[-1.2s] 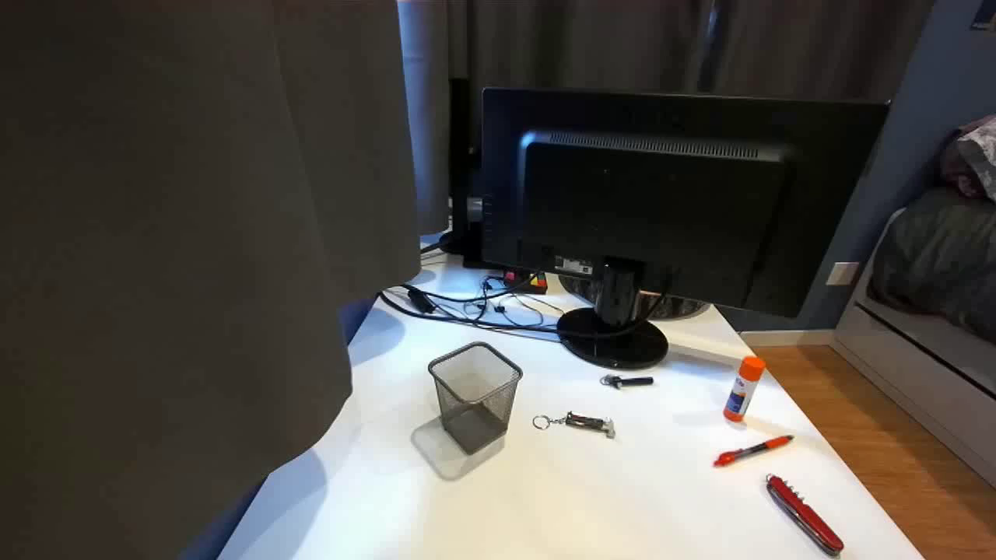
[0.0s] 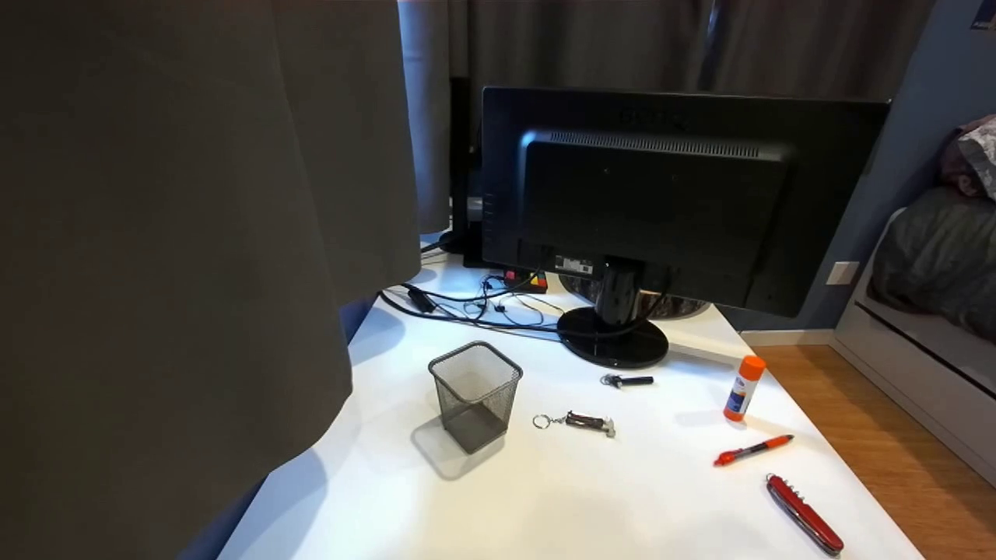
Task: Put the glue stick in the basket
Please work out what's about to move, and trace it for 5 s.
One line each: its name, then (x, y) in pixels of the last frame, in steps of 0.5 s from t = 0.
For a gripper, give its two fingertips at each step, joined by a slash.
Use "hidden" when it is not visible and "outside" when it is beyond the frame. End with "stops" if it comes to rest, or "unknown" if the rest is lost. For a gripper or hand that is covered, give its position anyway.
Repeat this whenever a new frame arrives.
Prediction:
gripper: outside (928, 327)/(916, 347) (896, 328)/(871, 347) (837, 365)/(797, 385) (816, 345)/(776, 353) (792, 347)/(755, 354) (787, 348)/(749, 357) (774, 359)/(746, 368) (761, 376)/(748, 380) (776, 363)/(743, 375) (750, 363)/(735, 367)

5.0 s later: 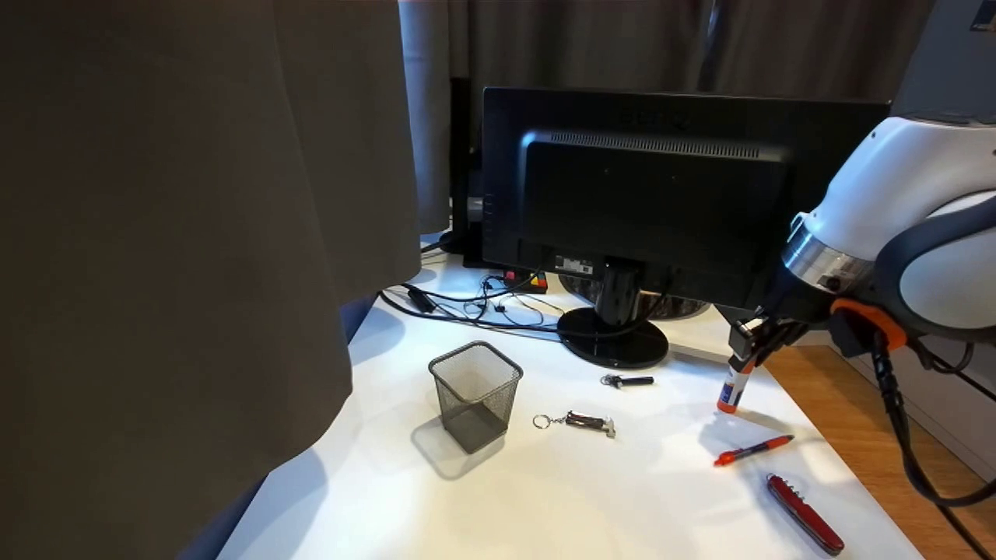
glue stick with orange cap: (738, 380) (715, 348) (717, 347) (643, 303) (568, 260) (533, 267) (524, 306) (506, 306) (492, 322) (471, 364) (485, 398)
gripper: (750, 363)/(735, 367) (731, 327)/(718, 332) (735, 330)/(722, 334) (617, 220)/(603, 220) (591, 186)/(577, 184) (540, 271)/(524, 277) (541, 288)/(524, 294) (527, 288)/(512, 292) (506, 299)/(492, 304) (488, 340)/(475, 348) (474, 349)/(445, 368)

